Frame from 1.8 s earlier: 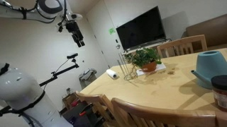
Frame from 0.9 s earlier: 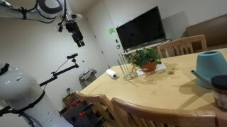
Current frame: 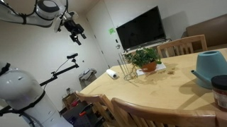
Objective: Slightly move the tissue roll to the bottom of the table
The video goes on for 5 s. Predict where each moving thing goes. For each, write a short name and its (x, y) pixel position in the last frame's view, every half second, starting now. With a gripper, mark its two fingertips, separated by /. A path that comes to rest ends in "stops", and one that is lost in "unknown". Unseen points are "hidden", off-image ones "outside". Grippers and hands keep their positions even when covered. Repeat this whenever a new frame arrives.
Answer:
gripper: (86, 39)/(81, 45) (91, 31)/(86, 39) (95, 32)/(90, 39) (95, 32)/(89, 40) (97, 38)/(91, 45) (100, 44)/(95, 49) (100, 44)/(95, 49) (104, 47)/(98, 52) (106, 52)/(100, 56) (106, 55)/(103, 57) (106, 55)/(104, 57)

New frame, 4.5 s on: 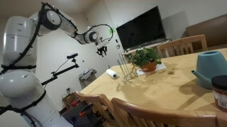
gripper: (106, 55)/(103, 57) (106, 55)/(103, 57) (105, 59)/(105, 59) (107, 63)/(107, 63) (107, 64)/(107, 64) (108, 65)/(107, 65) (108, 68)/(108, 68) (110, 70)/(110, 70) (110, 71)/(110, 71) (110, 72)/(110, 72) (111, 75)/(111, 75)

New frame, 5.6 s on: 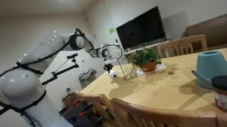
gripper: (109, 73)/(109, 73) (112, 72)/(112, 72) (112, 72)/(112, 72) (113, 73)/(113, 73) (114, 73)/(113, 74) (114, 74)/(114, 74) (114, 74)/(114, 74) (115, 74)/(114, 74) (114, 75)/(114, 75) (113, 76)/(113, 76) (112, 79)/(112, 79)

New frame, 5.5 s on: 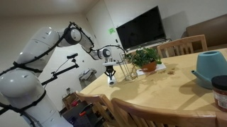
white tissue roll: (112, 80) (112, 80) (111, 80) (109, 82) (109, 83) (109, 84) (109, 85) (110, 84) (109, 83) (108, 82) (106, 83)
gripper: (111, 80)/(111, 80) (111, 80)/(111, 80) (110, 80)/(110, 80) (109, 82)/(109, 82) (109, 83)/(109, 83) (109, 84)/(109, 84) (111, 84)/(107, 85) (113, 84)/(105, 85) (112, 83)/(103, 85) (109, 77)/(101, 80) (110, 75)/(102, 78)

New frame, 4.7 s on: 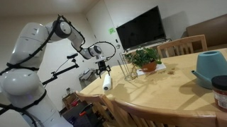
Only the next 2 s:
gripper: (109, 76)/(101, 78) (110, 74)/(102, 77) (107, 70)/(99, 74) (104, 70)/(98, 74) (105, 72)/(98, 76)

